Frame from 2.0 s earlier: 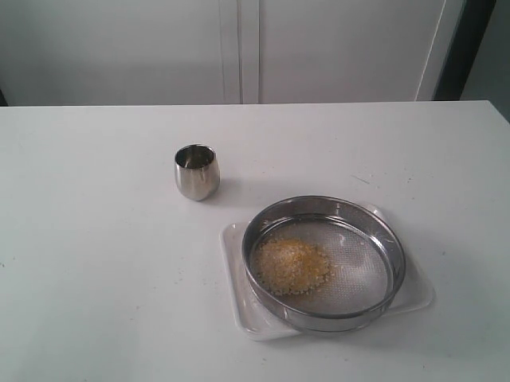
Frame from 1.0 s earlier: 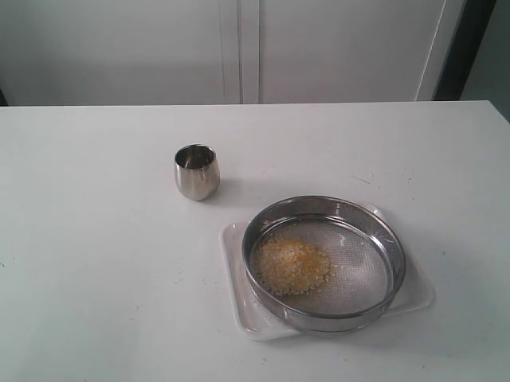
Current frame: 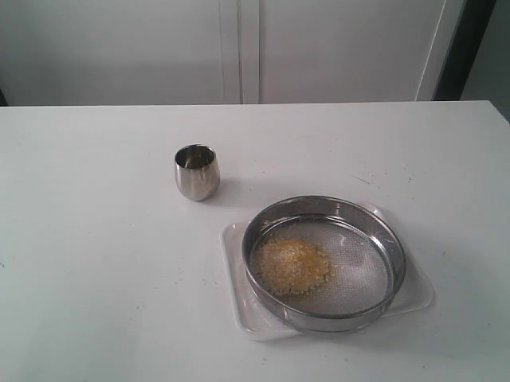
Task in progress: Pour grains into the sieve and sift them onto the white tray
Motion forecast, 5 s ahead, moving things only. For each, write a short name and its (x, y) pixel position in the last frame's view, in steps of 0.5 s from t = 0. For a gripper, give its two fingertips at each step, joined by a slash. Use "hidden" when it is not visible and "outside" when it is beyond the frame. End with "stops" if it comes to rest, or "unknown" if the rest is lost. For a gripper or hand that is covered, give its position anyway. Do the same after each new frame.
round metal sieve: (324, 263) (324, 263) (324, 263) (324, 263) (324, 263) (324, 263) (324, 263) (322, 263) (324, 269) (338, 245) (348, 228)
robot's right gripper: outside outside (463, 196)/(463, 196) (421, 225)/(433, 226) (387, 227)/(404, 228) (379, 239)/(404, 240) (378, 263)/(401, 264) (381, 268)/(391, 268) (381, 262)/(390, 263) (394, 234)/(403, 235) (404, 225)/(413, 226)

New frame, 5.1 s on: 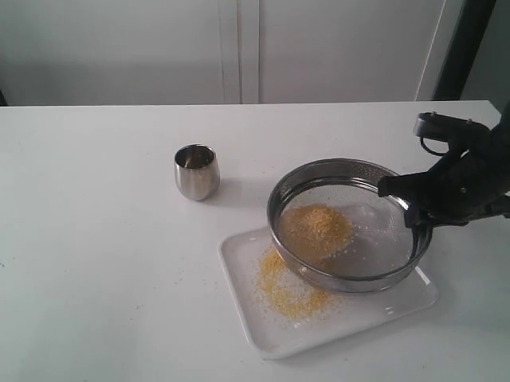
round metal sieve: (350, 225) (348, 232) (346, 239) (345, 244) (347, 239) (357, 244) (350, 237) (358, 239) (346, 234) (349, 227) (344, 235)
robot's right gripper: (404, 222)/(413, 224) (392, 239)/(401, 240) (393, 233)/(401, 234) (407, 233)/(415, 234) (403, 242)/(411, 243) (406, 235)/(414, 237) (408, 240)/(416, 242) (408, 231)/(416, 232) (408, 237)/(416, 238) (399, 233)/(405, 235) (407, 245)/(414, 246)

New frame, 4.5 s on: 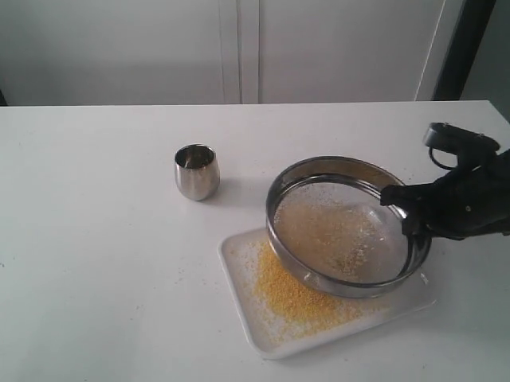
round metal sieve: (349, 227) (344, 235) (341, 241) (352, 235) (361, 233) (355, 234) (350, 239) (345, 245) (342, 247) (341, 248) (333, 239)
robot's right gripper: (401, 233)/(408, 234) (403, 246)/(410, 247) (400, 246)/(407, 247) (396, 244)/(403, 245) (413, 233)/(419, 234) (391, 236)/(398, 237) (411, 235)/(418, 237) (387, 235)/(392, 236) (395, 243)/(401, 244) (390, 239)/(396, 240) (387, 241)/(393, 242)

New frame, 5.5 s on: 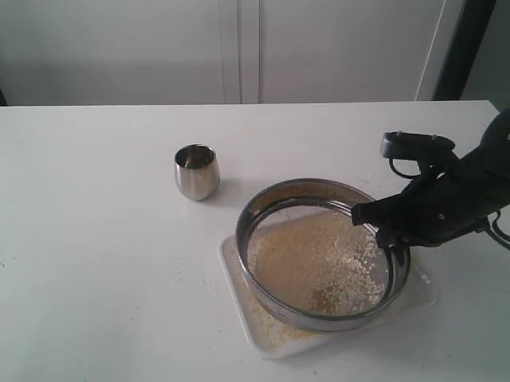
round metal sieve: (323, 255) (326, 247) (322, 242) (323, 244) (324, 243) (272, 234) (215, 226) (159, 223) (105, 256) (104, 263) (122, 259)
robot's right gripper: (383, 241)/(389, 241) (402, 235)/(409, 236) (389, 231)/(396, 232) (381, 239)/(388, 240) (384, 233)/(391, 234) (377, 200)/(384, 201) (312, 183)/(318, 184) (226, 198)/(233, 197) (173, 223)/(180, 221) (173, 236)/(180, 235) (195, 234)/(202, 233)

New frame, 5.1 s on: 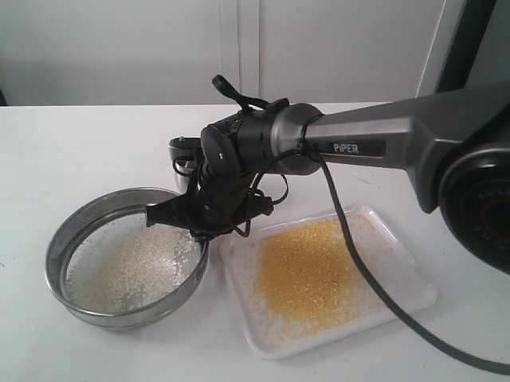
robot's right gripper: (196, 236)/(203, 236) (181, 238)/(216, 235) (181, 233)/(218, 230) (201, 221)/(212, 219) (224, 231)/(224, 231) (311, 207)/(311, 207) (428, 205)/(428, 205) (471, 205)/(471, 205) (500, 189)/(500, 189) outside outside

